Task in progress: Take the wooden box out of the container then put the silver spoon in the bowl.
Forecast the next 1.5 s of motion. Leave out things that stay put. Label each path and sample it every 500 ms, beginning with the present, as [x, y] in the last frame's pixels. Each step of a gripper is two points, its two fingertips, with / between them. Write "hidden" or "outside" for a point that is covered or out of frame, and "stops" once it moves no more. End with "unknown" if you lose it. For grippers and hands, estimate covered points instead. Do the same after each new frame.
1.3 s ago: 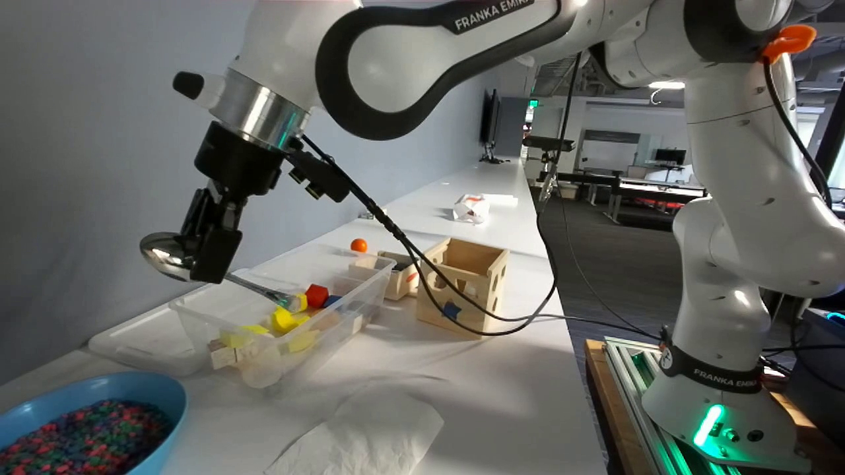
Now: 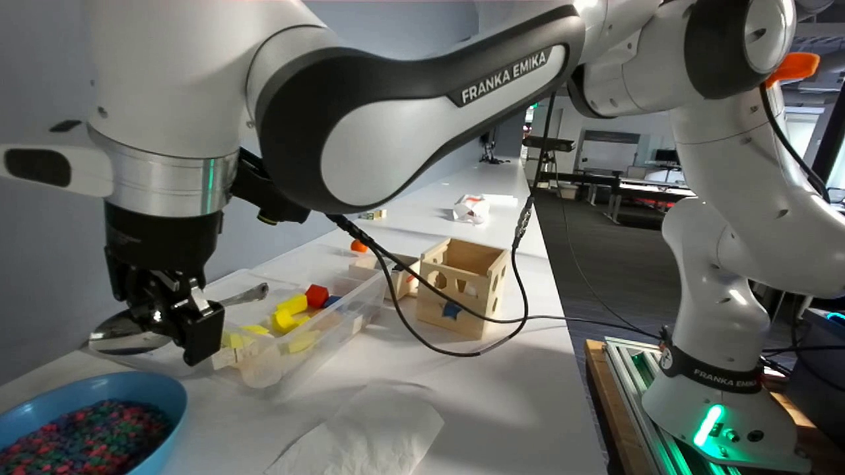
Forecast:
silver spoon: [164, 319] [130, 351] hidden [95, 393]
gripper: [160, 339]/[160, 339] [143, 359]/[143, 359] [108, 402]/[108, 402] [79, 375]/[118, 393]

